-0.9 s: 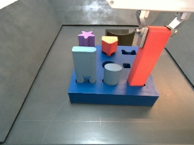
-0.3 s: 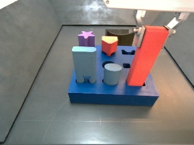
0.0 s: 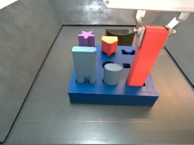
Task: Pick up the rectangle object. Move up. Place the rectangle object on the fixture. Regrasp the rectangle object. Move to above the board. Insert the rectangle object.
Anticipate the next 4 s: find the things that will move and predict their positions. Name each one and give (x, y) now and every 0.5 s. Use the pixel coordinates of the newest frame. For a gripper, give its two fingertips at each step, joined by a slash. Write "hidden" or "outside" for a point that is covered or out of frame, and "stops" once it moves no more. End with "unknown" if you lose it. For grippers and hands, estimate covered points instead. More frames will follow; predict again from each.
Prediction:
red rectangular block: (147, 56) (153, 57) (150, 57) (146, 56) (148, 57) (143, 65) (141, 68) stops
blue board with pegs: (113, 74) (113, 74) (113, 74) (113, 74) (113, 74) (111, 75) (110, 75) stops
gripper: (158, 47)/(141, 46) (165, 48)/(148, 48) (162, 47)/(145, 47) (157, 46)/(140, 46) (158, 48)/(142, 48) (151, 61)/(136, 61) (148, 66)/(133, 66) stops

